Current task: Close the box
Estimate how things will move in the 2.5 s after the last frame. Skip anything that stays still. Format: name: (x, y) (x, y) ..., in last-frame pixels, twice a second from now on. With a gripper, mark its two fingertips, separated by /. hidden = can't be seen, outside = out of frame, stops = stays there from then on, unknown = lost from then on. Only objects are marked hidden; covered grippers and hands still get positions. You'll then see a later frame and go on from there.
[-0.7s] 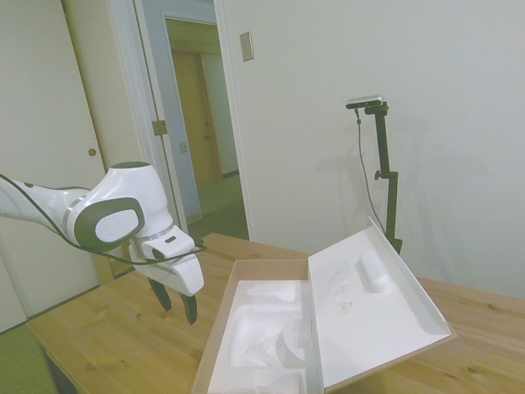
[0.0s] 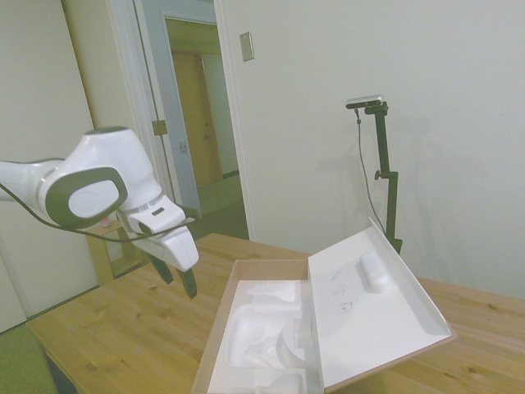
cardboard box with hinged lid: (318, 317) (318, 317) (318, 317) (318, 317) (318, 317) (293, 314)
gripper: (192, 291)/(170, 277) (251, 230)/(227, 211) (366, 224)/(334, 203) (464, 284)/(422, 252) (488, 323)/(445, 285) (442, 309)/(408, 274)

